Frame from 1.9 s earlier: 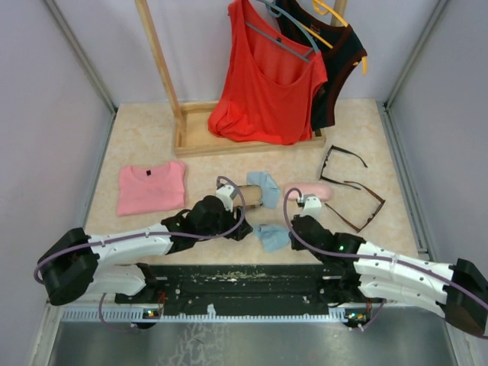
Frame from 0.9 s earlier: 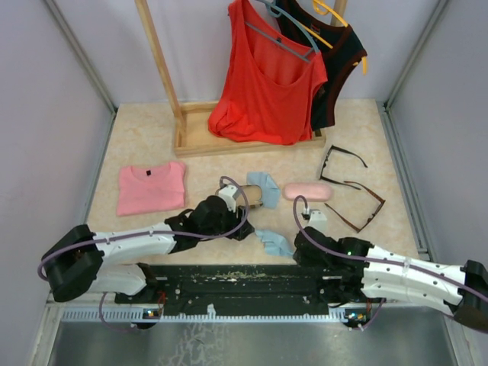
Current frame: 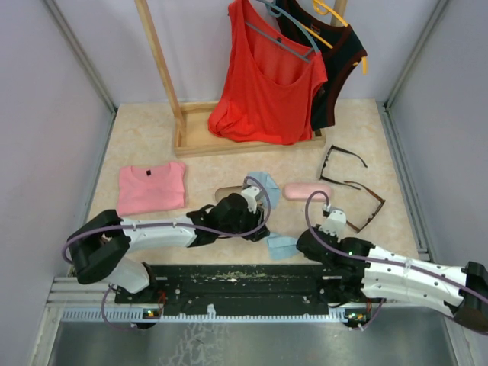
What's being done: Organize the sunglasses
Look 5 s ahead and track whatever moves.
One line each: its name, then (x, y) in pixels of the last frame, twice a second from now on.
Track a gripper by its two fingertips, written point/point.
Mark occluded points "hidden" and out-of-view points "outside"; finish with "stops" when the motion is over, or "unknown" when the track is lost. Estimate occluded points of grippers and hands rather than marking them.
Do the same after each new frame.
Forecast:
light blue cleaning cloth: (283, 246) (287, 246) (287, 243) (287, 242) (287, 242) (284, 237) (272, 232) (259, 248) (252, 251) (248, 245) (247, 246)
robot's left gripper: (262, 229)/(269, 233) (269, 240)/(275, 244) (272, 229)/(280, 237) (270, 230)/(279, 238) (271, 237)/(276, 242) (274, 237)/(274, 237) (264, 228)/(264, 228) (244, 245)/(244, 245) (238, 233)/(238, 233) (234, 229)/(234, 229) (227, 235)/(227, 235)
robot's right gripper: (308, 245)/(309, 245) (307, 240)/(307, 240) (307, 235)/(307, 235) (303, 231)/(304, 231) (303, 231)/(304, 231) (302, 228)/(303, 228) (283, 223)/(283, 223) (284, 241)/(285, 241) (283, 228)/(283, 228) (272, 231)/(281, 228) (253, 233)/(259, 230)

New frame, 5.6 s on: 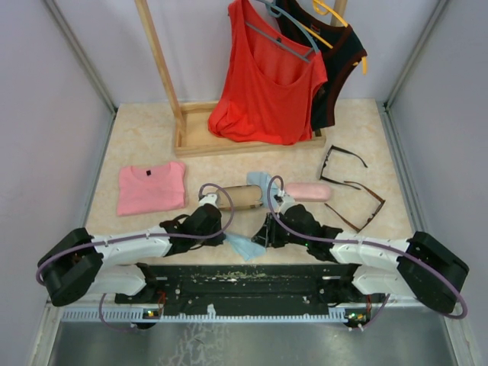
light blue cleaning cloth: (246, 246) (246, 246) (245, 246) (245, 246) (245, 246) (245, 246) (244, 246) (242, 245) (245, 242) (253, 239) (256, 234)
robot's left gripper: (223, 237)/(223, 237) (224, 237)/(224, 237) (224, 237)/(224, 237) (223, 237)/(223, 237) (221, 238)/(221, 238) (221, 238)/(221, 238) (220, 239)/(220, 239) (219, 240)/(219, 240) (209, 233)/(221, 233) (213, 231)/(225, 232) (222, 226)/(234, 227)
robot's right gripper: (252, 238)/(258, 238) (251, 243)/(257, 243) (249, 243)/(255, 243) (256, 238)/(263, 238) (250, 241)/(256, 239) (234, 238)/(239, 227) (235, 241)/(238, 232) (237, 238)/(237, 237) (236, 230)/(236, 230) (248, 229)/(249, 229) (253, 230)/(253, 230)

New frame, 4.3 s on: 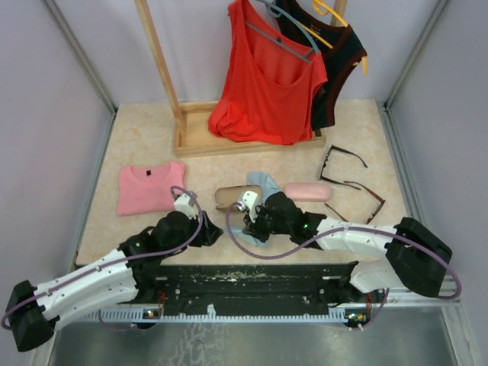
light blue cleaning cloth: (250, 238) (257, 239) (255, 227) (254, 222) (253, 222) (253, 223) stops
robot's left gripper: (209, 230)/(222, 230) (218, 230)/(232, 233) (227, 218)/(236, 218) (235, 209)/(241, 210) (238, 208)/(241, 209) stops
robot's right gripper: (243, 231)/(243, 230) (252, 234)/(253, 233) (252, 219)/(253, 219) (252, 214)/(252, 214) (252, 215)/(252, 215) stops

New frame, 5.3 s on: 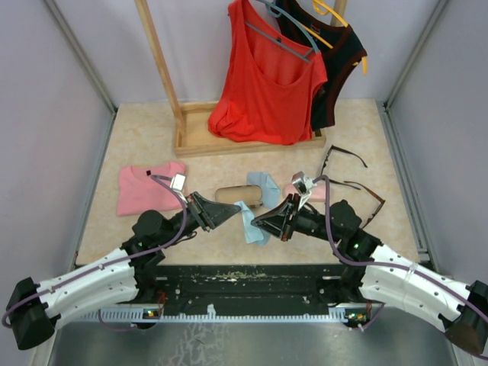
light blue cleaning cloth: (253, 226) (259, 229) (255, 242) (251, 242) (246, 242) (241, 242) stops
robot's left gripper: (240, 207)/(240, 207) (239, 213)/(239, 213) (232, 234)/(232, 234) (226, 236)/(226, 236) (222, 234)/(222, 234) (219, 237)/(219, 237) stops
robot's right gripper: (252, 219)/(252, 219) (257, 223)/(257, 223) (252, 234)/(252, 234) (250, 239)/(255, 234) (256, 242)/(261, 238) (243, 242)/(248, 237) (242, 246)/(246, 240) (243, 247)/(246, 242) (248, 250)/(251, 246) (249, 249)/(250, 248) (250, 243)/(250, 243)

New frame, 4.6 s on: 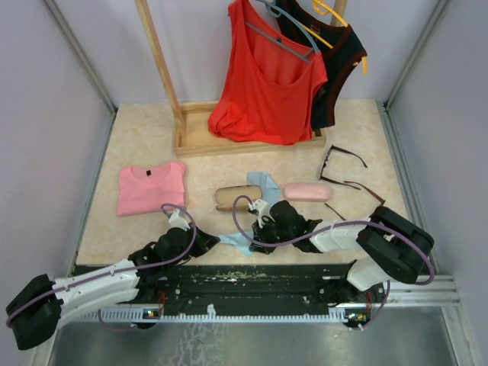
light blue cleaning cloth: (241, 242) (241, 240) (243, 236) (247, 235) (248, 242) stops
robot's left gripper: (218, 238)/(218, 238) (220, 239)/(220, 239) (225, 231)/(225, 231) (227, 226)/(227, 226) (225, 232)/(225, 232) (233, 225)/(233, 225) (238, 221)/(238, 221) (239, 220)/(239, 220) (235, 228)/(235, 228) (233, 233)/(233, 233) (232, 232)/(232, 232)
robot's right gripper: (249, 248)/(250, 248) (250, 242)/(250, 241) (253, 232)/(253, 232) (258, 237)/(258, 236) (260, 244)/(261, 244) (266, 228)/(267, 227) (272, 229)/(272, 229) (270, 234)/(270, 234) (266, 243)/(266, 243) (266, 248)/(266, 247) (266, 250)/(267, 249)

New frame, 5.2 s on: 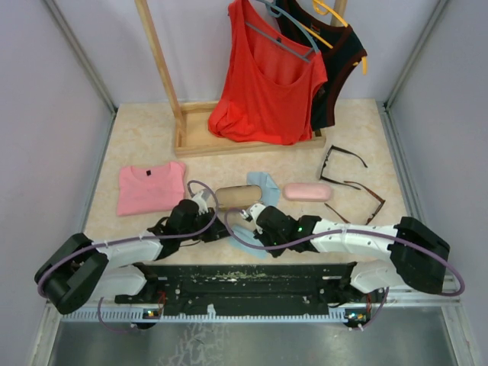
robot's left gripper: (232, 232)/(232, 232) (225, 240)/(231, 238) (216, 238)/(225, 237) (214, 236)/(223, 235) (214, 234)/(223, 232) (213, 233)/(222, 231) (213, 233)/(222, 232) (217, 227)/(225, 226) (211, 220)/(217, 219) (196, 218)/(203, 216) (193, 221)/(200, 219)
robot's right gripper: (266, 250)/(268, 248) (272, 235)/(278, 232) (272, 241)/(279, 241) (267, 241)/(275, 243) (265, 242)/(272, 243) (269, 241)/(270, 241) (273, 229)/(273, 229) (272, 224)/(276, 223) (257, 232)/(261, 230) (229, 235)/(234, 231) (227, 238)/(231, 233)

